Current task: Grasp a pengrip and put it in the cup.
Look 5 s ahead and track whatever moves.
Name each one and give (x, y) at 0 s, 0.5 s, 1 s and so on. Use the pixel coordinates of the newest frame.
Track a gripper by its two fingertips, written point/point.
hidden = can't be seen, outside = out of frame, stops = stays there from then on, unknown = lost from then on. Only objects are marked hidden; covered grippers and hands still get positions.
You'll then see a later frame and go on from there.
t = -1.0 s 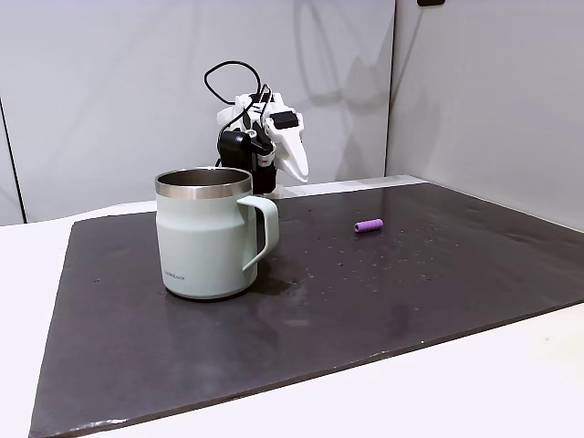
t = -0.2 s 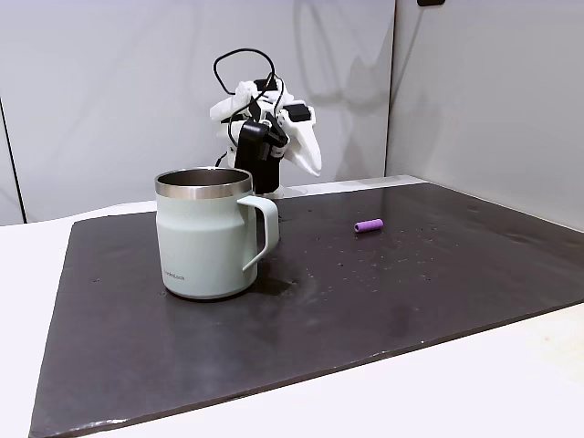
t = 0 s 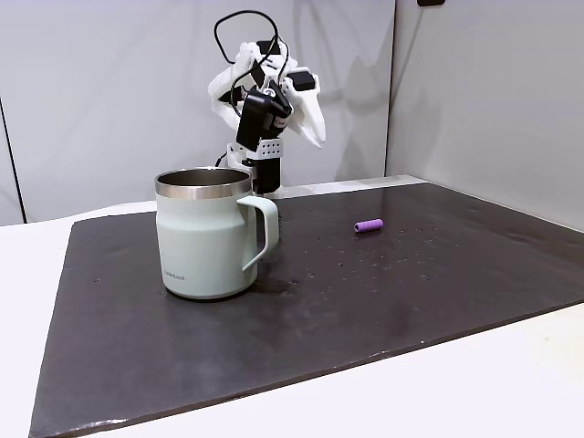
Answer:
purple pen grip: (369, 225) (369, 225) (369, 225) (369, 225) (369, 225) (369, 206) (369, 175) (339, 142) (290, 107) (235, 107) (215, 122)
white robot gripper: (323, 141)/(320, 148) (348, 117)/(333, 131) (356, 174)/(344, 176) (367, 201)/(353, 196) (377, 227)/(362, 216) (380, 216)/(367, 205) (376, 180)/(369, 174) (345, 144)/(340, 141) (295, 108)/(291, 107) (239, 109)/(239, 106) (217, 116)/(221, 112)

